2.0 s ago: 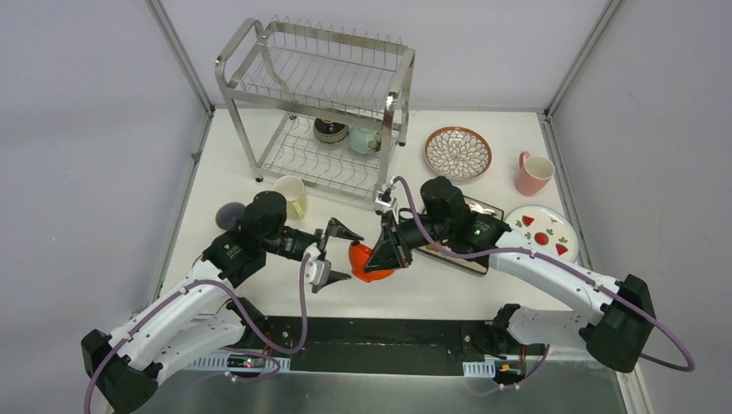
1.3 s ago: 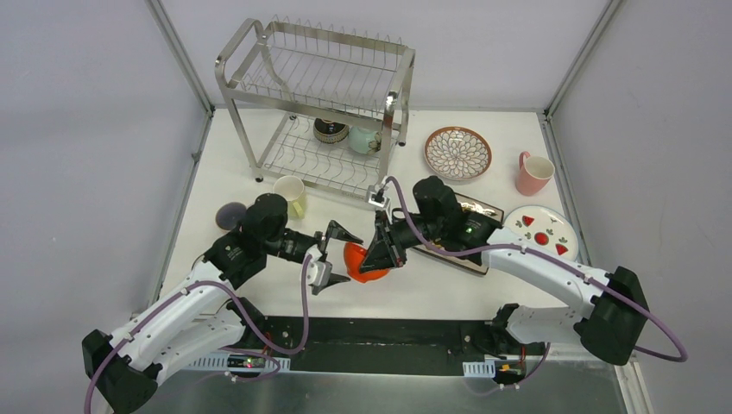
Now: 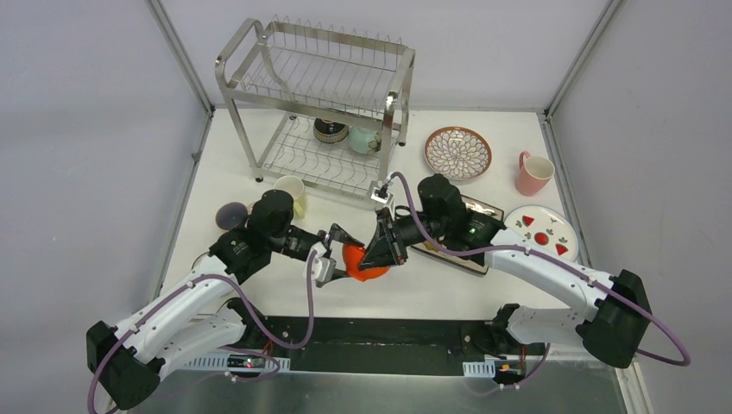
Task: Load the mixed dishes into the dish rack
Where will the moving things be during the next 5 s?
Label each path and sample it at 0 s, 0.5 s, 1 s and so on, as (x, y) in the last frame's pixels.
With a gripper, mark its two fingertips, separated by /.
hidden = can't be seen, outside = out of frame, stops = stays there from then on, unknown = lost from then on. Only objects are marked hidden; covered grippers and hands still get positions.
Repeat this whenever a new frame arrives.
orange bowl: (366, 261) (365, 261) (355, 243) (336, 206) (316, 169) (312, 162) (308, 156) (313, 151) (312, 145) (311, 138) (308, 132)
robot's left gripper: (365, 248)/(357, 274) (363, 247)/(356, 272) (362, 233)/(361, 258) (344, 193)/(354, 212) (311, 169)/(324, 172) (290, 157)/(300, 147) (295, 159)/(300, 144) (310, 157)/(314, 141) (310, 143)/(313, 127) (309, 140)/(313, 125) (306, 135)/(309, 120)
robot's right gripper: (358, 265)/(358, 264) (358, 257)/(359, 250) (372, 254)/(379, 228) (393, 251)/(405, 224) (403, 254)/(416, 228) (412, 257)/(427, 232) (412, 258)/(427, 233) (415, 259)/(430, 233) (417, 261)/(431, 234) (419, 262)/(434, 235) (425, 263)/(441, 237)

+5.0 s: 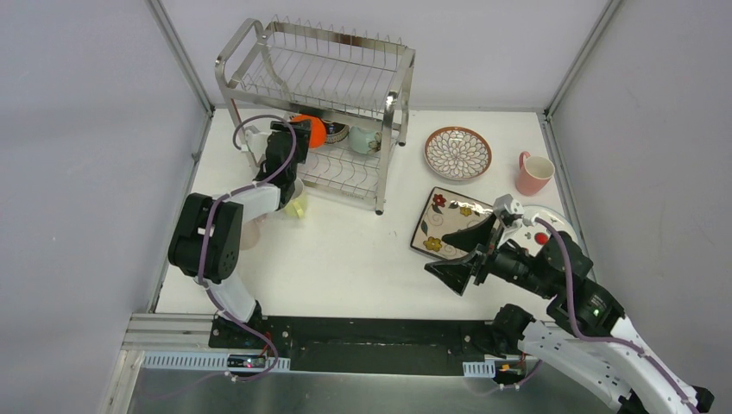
orange bowl: (308, 132) (302, 132) (303, 139) (304, 144) (303, 147) (303, 151) (302, 154) (302, 154) (301, 151) (300, 142) (298, 138)
robot's left gripper: (306, 135)/(309, 119) (300, 137)/(303, 121) (300, 145)/(304, 129) (302, 147)/(307, 129) (297, 158)/(305, 131) (291, 159)/(300, 131) (283, 167)/(293, 138) (290, 161)/(295, 149) (299, 159)/(303, 148) (300, 146)/(303, 139) (299, 144)/(302, 137)
robot's right gripper: (426, 263)/(442, 237) (427, 262)/(445, 238) (425, 259)/(444, 236) (428, 255)/(449, 233) (434, 256)/(454, 233) (434, 256)/(455, 233) (434, 256)/(455, 233) (435, 255)/(456, 233) (432, 256)/(453, 234) (429, 252)/(450, 231) (429, 246)/(452, 227)

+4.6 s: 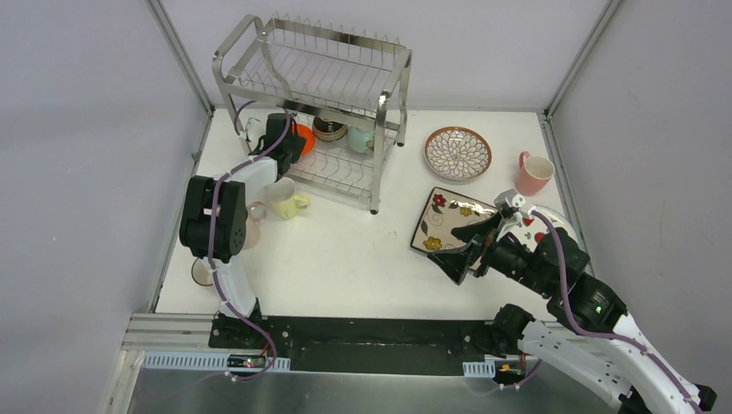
orange bowl: (299, 140) (298, 138) (297, 137) (297, 137) (297, 137) (294, 134) (294, 131) (296, 129) (298, 128) stops
robot's left gripper: (300, 144)/(302, 139) (298, 146)/(302, 138) (290, 150)/(291, 146) (291, 142)/(291, 140) (292, 141)/(292, 140) (299, 138)/(299, 138) (295, 133)/(295, 132) (301, 128)/(301, 126) (304, 124)/(305, 122) (302, 131)/(303, 126) (297, 136)/(299, 129)
robot's right gripper: (429, 251)/(451, 230) (425, 242)/(449, 224) (401, 222)/(428, 208) (370, 195)/(395, 180) (361, 169)/(380, 158) (359, 161)/(362, 158) stops

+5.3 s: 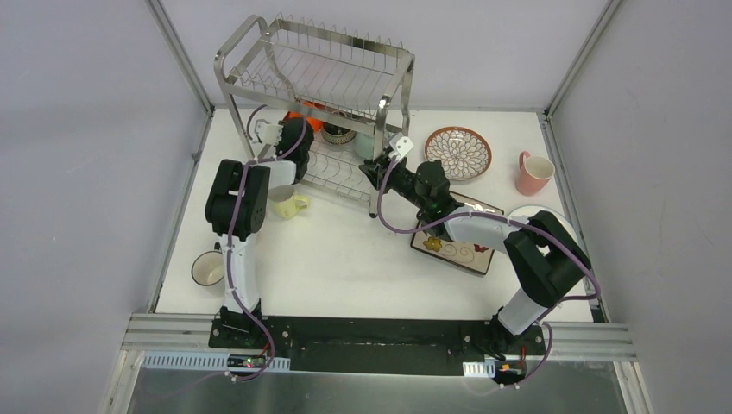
robot's left gripper: (303, 130)/(305, 124) (307, 132)/(309, 125) (308, 139)/(311, 128) (295, 147)/(305, 120) (276, 177)/(298, 156) (237, 183)/(268, 166) (254, 184)/(276, 177) (260, 187)/(280, 182) (265, 190)/(283, 186) (266, 190)/(280, 187) (275, 191)/(277, 191)
robot's right gripper: (360, 165)/(363, 162) (360, 165)/(363, 162) (359, 181)/(383, 164) (392, 197)/(420, 180) (418, 218)/(449, 213) (429, 228)/(460, 223) (436, 232)/(467, 227) (435, 235)/(466, 231) (430, 236)/(460, 232) (425, 233)/(454, 229) (426, 234)/(454, 230)

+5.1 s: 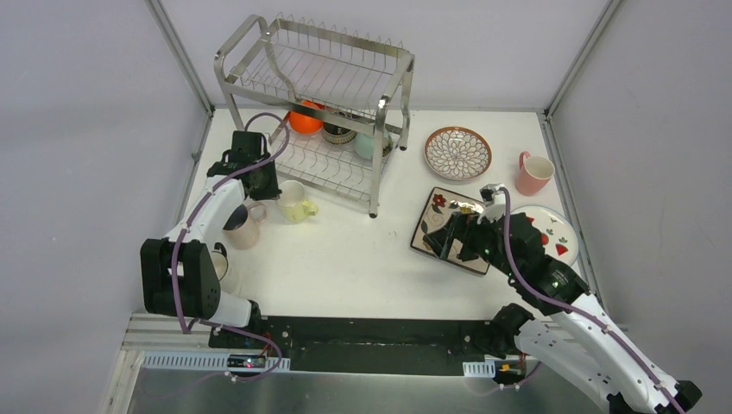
pale yellow mug: (295, 201) (314, 215) (321, 213) (328, 208) (334, 205) (340, 206) (340, 202) (341, 198) (347, 199) (365, 203) (392, 208)
robot's left gripper: (280, 193)/(280, 193) (300, 206)/(300, 206) (302, 208)/(302, 208) (306, 199)/(306, 199) (312, 195)/(312, 195) (314, 194)/(314, 194) (314, 191)/(314, 191) (314, 190)/(314, 190) (312, 190)/(314, 193) (303, 192)/(321, 203) (296, 199)/(320, 201)
robot's right gripper: (425, 236)/(453, 233) (419, 248)/(443, 247) (393, 242)/(409, 244) (370, 226)/(378, 237) (345, 218)/(348, 232) (338, 216)/(337, 228) (337, 220)/(335, 229) (332, 218)/(330, 225) (330, 223)/(330, 224) (349, 226)/(349, 227) (383, 241)/(385, 241)

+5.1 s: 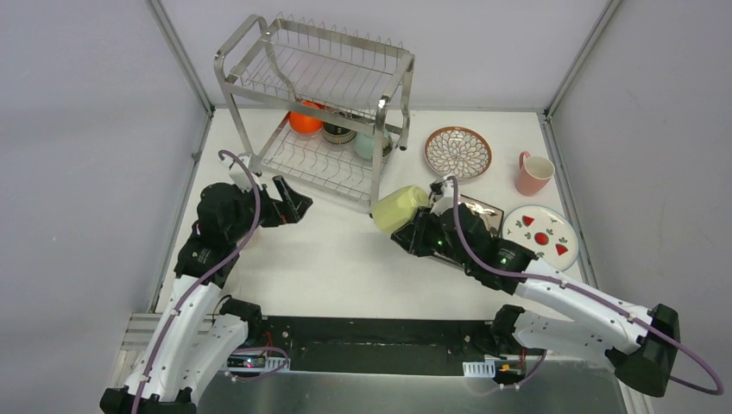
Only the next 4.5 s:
pale yellow mug: (399, 209) (408, 190) (401, 176) (395, 162) (384, 154) (369, 151) (364, 153) (360, 154) (356, 156) (355, 156)
robot's left gripper: (284, 200)/(311, 197) (252, 203)/(285, 195) (255, 202)/(288, 200) stops
robot's right gripper: (394, 234)/(397, 234) (413, 210)/(417, 209) (411, 192)/(415, 192) (393, 177)/(396, 176) (382, 167)/(385, 167) (371, 166)/(374, 166) (364, 173)/(367, 173) (362, 173)/(368, 173) (357, 172)/(371, 173) (358, 167)/(370, 168)

